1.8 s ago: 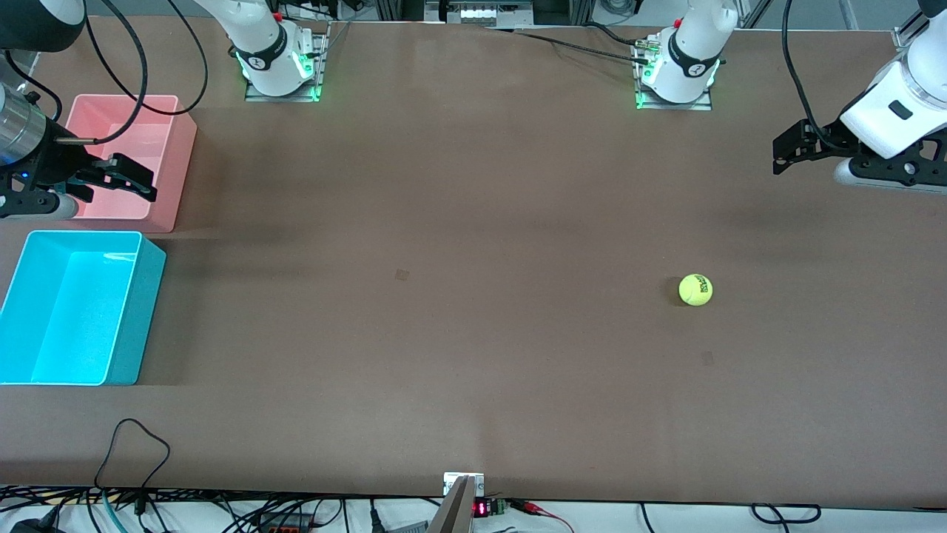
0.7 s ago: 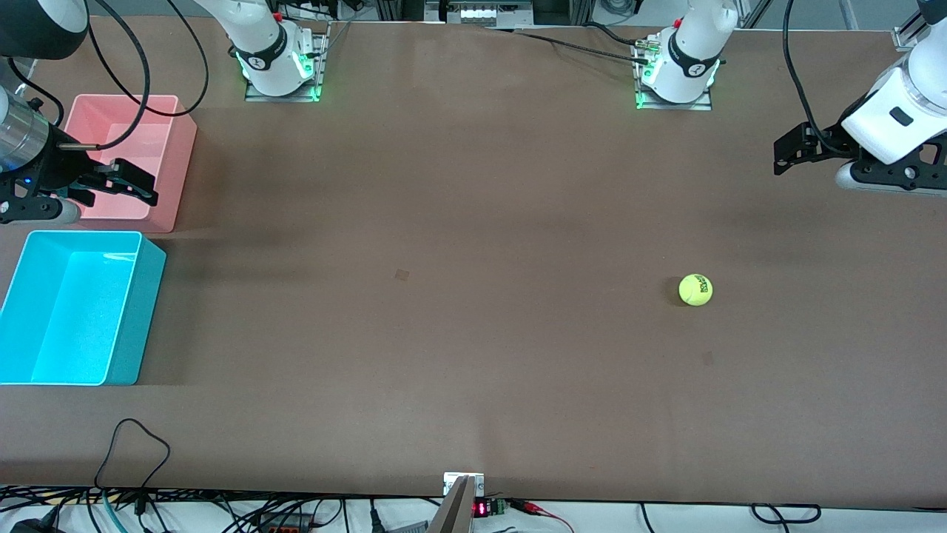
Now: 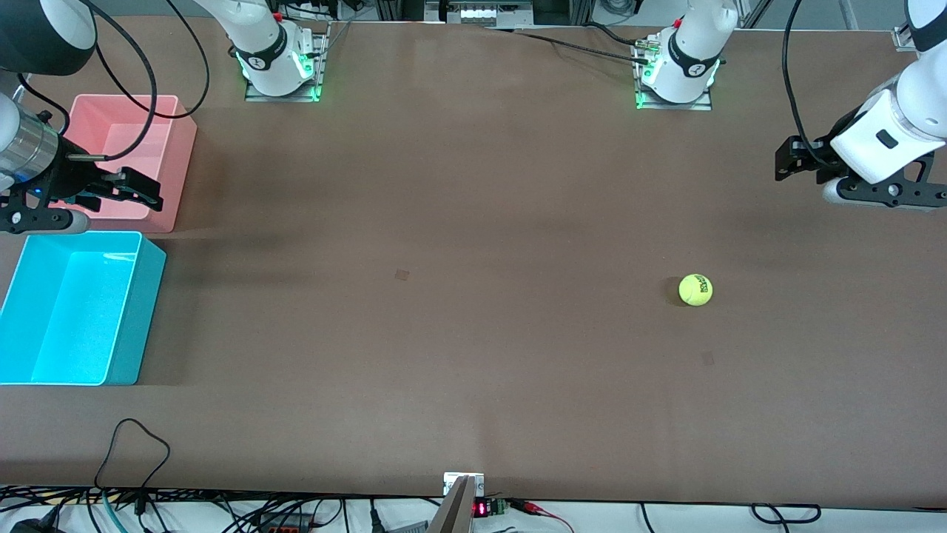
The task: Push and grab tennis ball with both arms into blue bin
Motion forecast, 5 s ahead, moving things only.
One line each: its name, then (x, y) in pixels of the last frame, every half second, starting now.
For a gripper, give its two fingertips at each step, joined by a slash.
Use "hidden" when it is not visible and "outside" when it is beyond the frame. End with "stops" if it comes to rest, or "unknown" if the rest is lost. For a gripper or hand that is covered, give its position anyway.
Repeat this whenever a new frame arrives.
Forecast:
yellow tennis ball: (695, 290) (695, 290) (695, 290) (695, 290) (695, 290) (676, 288) (591, 265) (491, 234) (408, 207) (345, 187) (296, 172)
robot's left gripper: (777, 175)/(817, 179) (792, 171)/(793, 171) (810, 200)/(810, 201) (776, 275)/(776, 276) (738, 289)/(739, 289) (714, 293)/(714, 293) (620, 293)/(620, 293) (657, 279)/(657, 280) (750, 253)/(750, 253) (769, 202)/(782, 216) (769, 189)/(804, 220)
robot's right gripper: (101, 207)/(158, 206) (104, 208)/(160, 208) (104, 209)/(160, 208) (103, 209)/(160, 208) (108, 212)/(163, 211) (107, 211)/(162, 210) (108, 211)/(164, 210) (127, 211)/(181, 209) (163, 195)/(210, 194) (201, 165)/(242, 163) (231, 157)/(268, 155)

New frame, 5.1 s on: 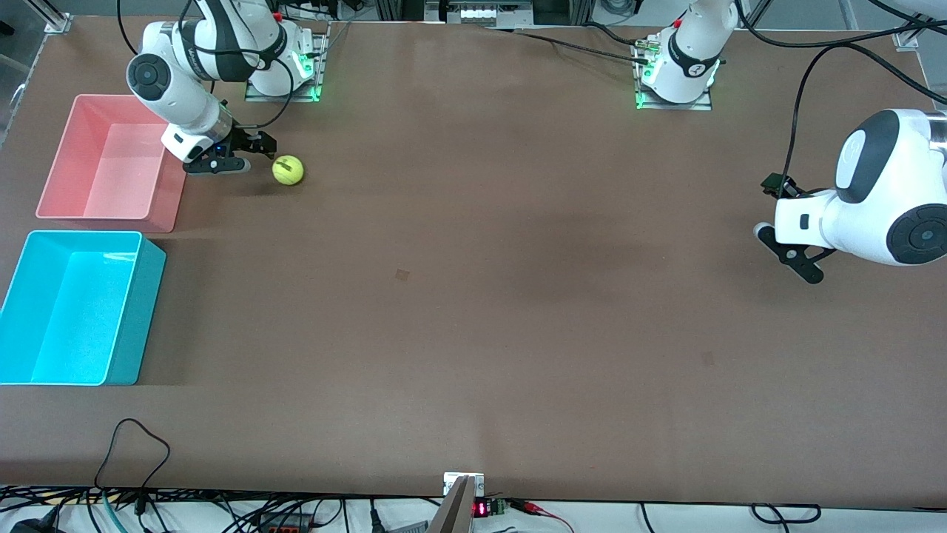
yellow tennis ball: (287, 170) (262, 164) (250, 160) (250, 160) (250, 160) (250, 160) (238, 167) (205, 187) (171, 207) (130, 230) (72, 261)
robot's left gripper: (769, 189)/(804, 220) (768, 189)/(804, 220) (768, 189)/(803, 220) (767, 189)/(803, 220) (768, 191)/(803, 221) (768, 191)/(804, 222) (768, 191)/(804, 222) (777, 200)/(819, 229) (798, 213)/(852, 235) (795, 230)/(857, 227) (800, 180)/(861, 179)
robot's right gripper: (233, 158)/(270, 156) (236, 166)/(272, 161) (232, 164)/(266, 161) (228, 158)/(262, 156) (226, 163)/(260, 160) (230, 165)/(264, 162) (238, 166)/(261, 163) (235, 172)/(259, 170) (193, 206)/(221, 203) (109, 238)/(141, 235) (59, 267)/(92, 265)

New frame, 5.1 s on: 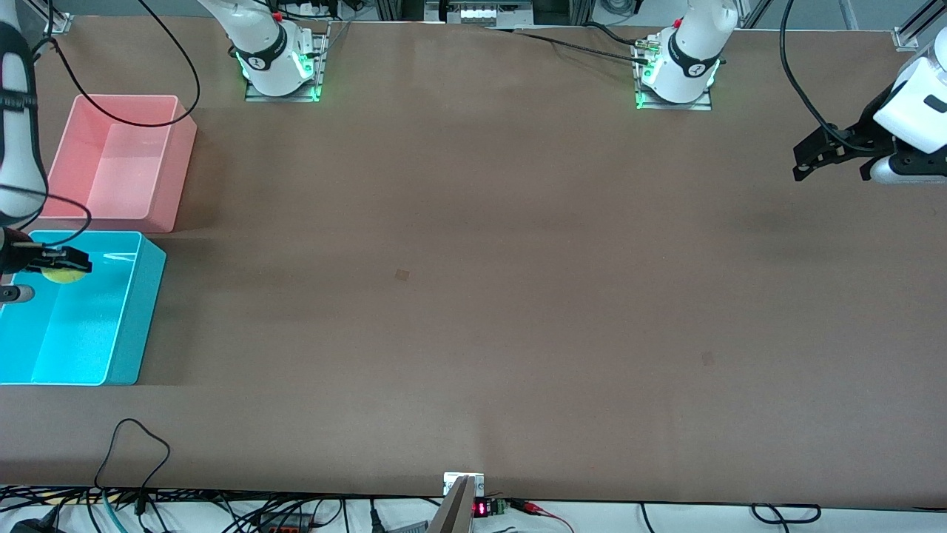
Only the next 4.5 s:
yellow tennis ball: (64, 265) (83, 268) (98, 263) stops
robot's left gripper: (798, 177)/(858, 176) (796, 173)/(855, 174) (795, 173)/(854, 173) (795, 173)/(854, 173) (794, 172)/(854, 173) (787, 171)/(846, 173) (748, 183)/(805, 188) (750, 188)/(806, 193) (753, 184)/(810, 189) (775, 185)/(835, 189)
robot's right gripper: (56, 270)/(90, 268) (76, 274)/(105, 273) (92, 264)/(119, 264) (86, 265)/(122, 265) (63, 276)/(105, 275) (10, 251)/(64, 244) (63, 193)/(122, 180) (72, 187)/(132, 173) (77, 187)/(137, 174) (88, 195)/(147, 187)

